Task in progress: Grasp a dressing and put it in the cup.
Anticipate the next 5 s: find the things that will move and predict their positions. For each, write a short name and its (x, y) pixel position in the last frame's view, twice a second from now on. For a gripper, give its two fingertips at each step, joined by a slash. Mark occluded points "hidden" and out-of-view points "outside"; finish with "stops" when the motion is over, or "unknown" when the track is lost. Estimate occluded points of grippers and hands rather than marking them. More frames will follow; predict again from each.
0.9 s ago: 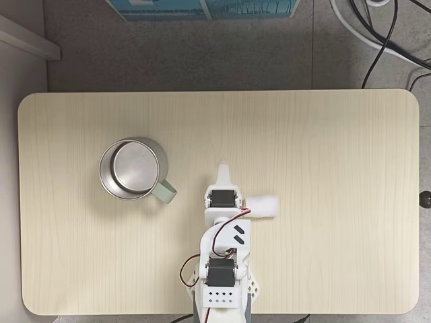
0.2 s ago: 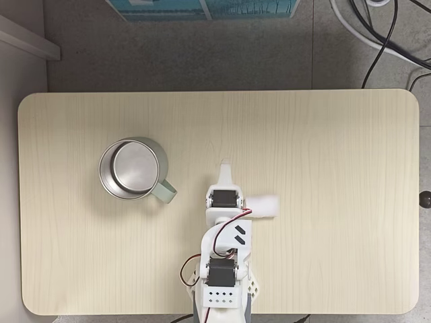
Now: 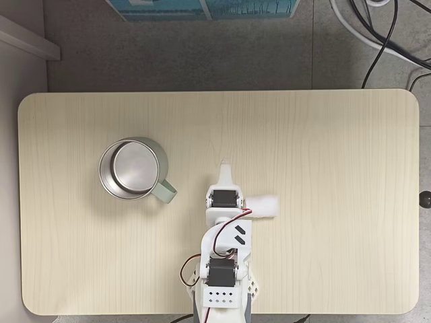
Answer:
white gauze dressing roll: (261, 207) (261, 207) (261, 207) (261, 207) (261, 207) (261, 207) (261, 207) hidden hidden (240, 155) (160, 156)
white robot gripper: (226, 158)/(226, 163) (229, 161)/(228, 166) (233, 166)/(235, 175) (239, 175)/(247, 193) (247, 185)/(258, 210) (254, 190)/(262, 217) (260, 188)/(266, 214) (268, 186)/(271, 206) (275, 184)/(277, 197) (238, 149)/(240, 162) (156, 151)/(163, 162)

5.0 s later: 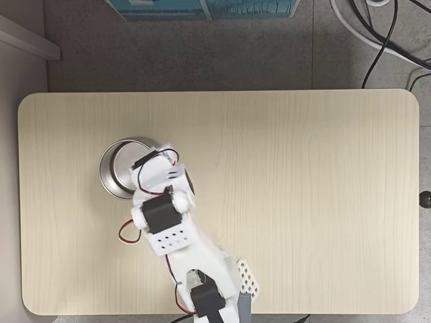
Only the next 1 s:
white gauze dressing roll: (160, 156) (139, 155) (134, 161)
white robot gripper: (156, 151)/(163, 162) (131, 149)/(142, 162) (112, 152)/(130, 167)

